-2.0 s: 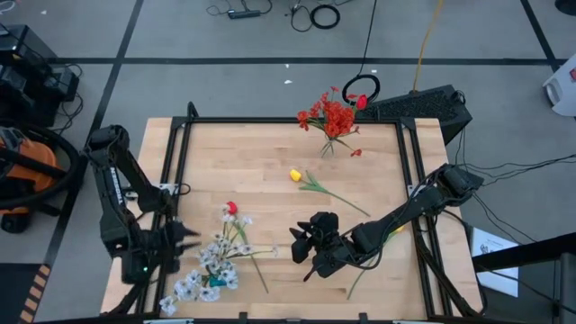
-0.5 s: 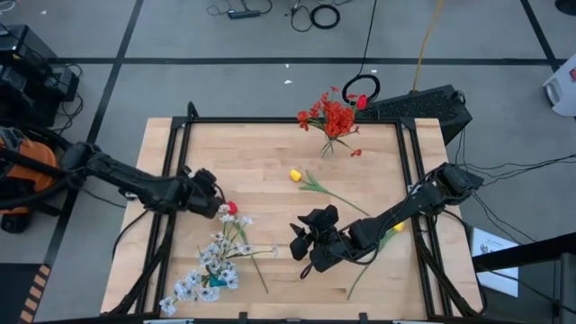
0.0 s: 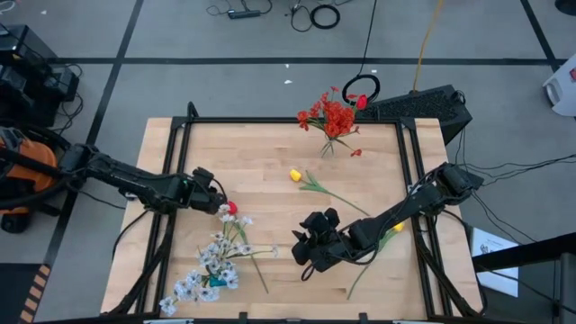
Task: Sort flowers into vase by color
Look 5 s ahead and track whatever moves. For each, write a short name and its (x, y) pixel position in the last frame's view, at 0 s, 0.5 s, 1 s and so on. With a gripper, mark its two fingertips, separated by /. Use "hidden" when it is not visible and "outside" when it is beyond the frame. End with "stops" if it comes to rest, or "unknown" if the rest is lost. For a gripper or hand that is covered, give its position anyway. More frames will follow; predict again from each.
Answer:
yellow tulip: (327, 192) (327, 192) (327, 192) (326, 192) (326, 192) (325, 192) (311, 200) (301, 190) (293, 181) (290, 174) (270, 178)
robot's left gripper: (210, 185)/(215, 188) (214, 187)/(220, 190) (216, 188)/(221, 191) (217, 189)/(222, 192) (217, 189)/(223, 192) (219, 190)/(224, 193) (219, 190)/(224, 193) (224, 181)/(229, 185) (248, 173)/(252, 179) (262, 175)/(264, 181) (266, 176)/(267, 183)
robot's right gripper: (293, 231)/(300, 224) (333, 225)/(340, 219) (348, 213)/(355, 208) (341, 199)/(346, 194) (343, 204)/(347, 199) (340, 204)/(341, 204) (326, 213)/(326, 213) (313, 205)/(313, 205) (308, 203)/(308, 203) (302, 195)/(302, 195) (279, 193)/(279, 193)

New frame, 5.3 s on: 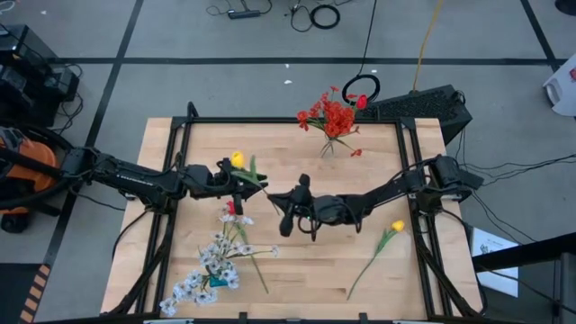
yellow tulip: (256, 182) (259, 177) (259, 173) (257, 176) (258, 175) (253, 172) (229, 160) (205, 147) (208, 169) (206, 199) (202, 222)
robot's left gripper: (266, 177)/(267, 184) (266, 179)/(267, 186) (267, 180)/(267, 187) (267, 179)/(267, 185) (267, 180)/(267, 181) (265, 180)/(265, 180) (245, 174)/(245, 174) (211, 149)/(211, 149) (216, 172)/(216, 172) (215, 209)/(215, 209) (204, 231)/(204, 231)
robot's right gripper: (268, 195)/(268, 195) (271, 187)/(271, 187) (272, 186)/(272, 186) (270, 189)/(270, 189) (269, 193)/(269, 193) (269, 196)/(271, 193) (284, 204)/(287, 197) (290, 202)/(293, 198) stops

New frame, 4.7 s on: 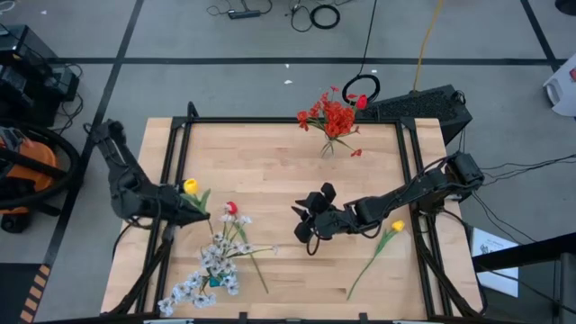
yellow tulip: (203, 210) (202, 231) (201, 252) (203, 257) (206, 262) (209, 266) (213, 255) (214, 253) stops
robot's left gripper: (210, 217)/(210, 217) (202, 239)/(202, 239) (209, 254)/(209, 255) (219, 265)/(219, 266) (221, 267)/(221, 268) (222, 263)/(220, 271) (214, 258)/(211, 267) (213, 221)/(213, 229) (210, 201)/(213, 206) (213, 192)/(216, 197) (216, 191)/(220, 196)
robot's right gripper: (292, 206)/(295, 202) (292, 204)/(295, 200) (292, 204)/(295, 200) (292, 204)/(295, 200) (292, 204)/(295, 200) (292, 204)/(295, 200) (292, 204)/(295, 200) (292, 204)/(296, 200) (313, 204)/(317, 201) (348, 211)/(353, 209) (378, 226)/(383, 225)

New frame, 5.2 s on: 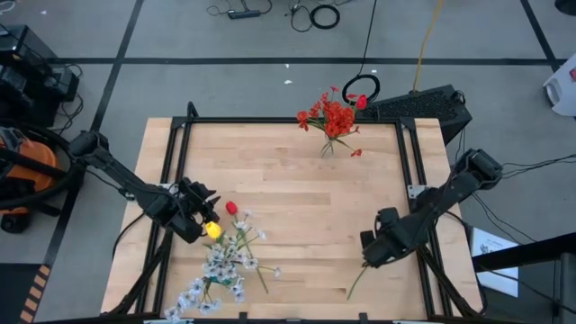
yellow tulip: (377, 254) (377, 254) (377, 254) (376, 254) (364, 242) (345, 221) (319, 209) (299, 203) (281, 197) (263, 192) (257, 189)
robot's left gripper: (217, 191)/(221, 197) (218, 195)/(222, 200) (218, 196)/(222, 201) (219, 196)/(223, 202) (219, 197)/(223, 202) (222, 198)/(226, 204) (235, 190)/(238, 196) (260, 188)/(261, 195) (265, 191)/(265, 198) (265, 198)/(264, 205) (265, 198)/(265, 205)
robot's right gripper: (388, 237)/(393, 237) (384, 244)/(390, 244) (382, 248)/(388, 248) (375, 253)/(380, 253) (374, 247)/(374, 247) (345, 226)/(345, 226) (318, 215)/(318, 215) (303, 208)/(303, 208) (273, 200)/(273, 200) (262, 194)/(262, 194) (259, 198)/(259, 198)

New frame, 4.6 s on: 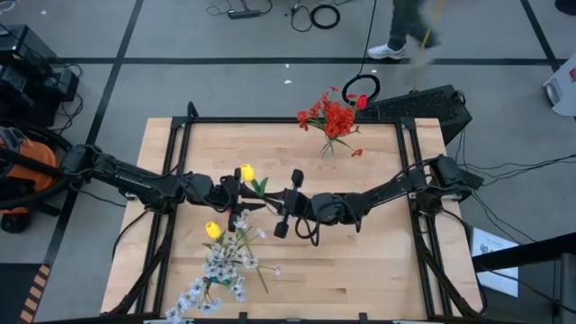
yellow tulip: (259, 191) (256, 189) (252, 186) (246, 185) (212, 194) (197, 209) (194, 221) (201, 234) (212, 245) (215, 252) (215, 251)
robot's left gripper: (265, 197)/(265, 205) (265, 200)/(265, 206) (265, 204)/(265, 204) (251, 192)/(251, 192) (219, 202)/(219, 202) (204, 220)/(204, 220) (204, 244)/(204, 244) (206, 244)/(206, 244) (218, 255)/(218, 256) (221, 259)/(220, 261) (219, 263)/(217, 266)
robot's right gripper: (260, 195)/(260, 195) (259, 199)/(259, 199) (259, 199)/(259, 198) (268, 202)/(270, 194) (283, 203)/(286, 198) (291, 209)/(294, 204) (291, 208)/(294, 203) (291, 209)/(294, 204) (286, 220)/(289, 215) (283, 229)/(286, 224) (282, 229)/(285, 224)

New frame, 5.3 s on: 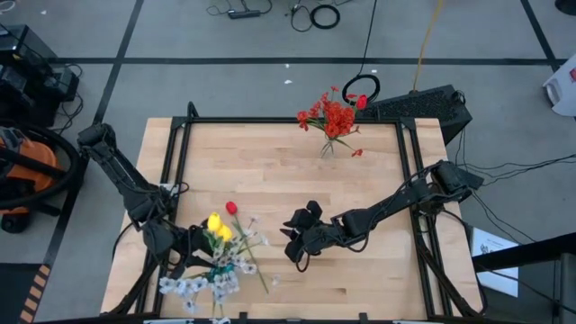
red tulip: (247, 243) (247, 243) (247, 243) (247, 243) (247, 243) (247, 243) (251, 239) (275, 233) (301, 228) (332, 227) (351, 223)
robot's left gripper: (219, 261)/(216, 268) (215, 253)/(211, 260) (212, 243)/(210, 250) (213, 238)/(211, 245) (213, 237)/(212, 244) stops
robot's right gripper: (280, 229)/(283, 224) (281, 231)/(283, 227) (285, 236)/(285, 236) (266, 252)/(266, 252) (255, 246)/(256, 244) (245, 260)/(248, 250) (262, 249)/(264, 243) (292, 239)/(292, 239) (317, 236)/(317, 236) (343, 238)/(343, 238) (358, 234)/(361, 231)

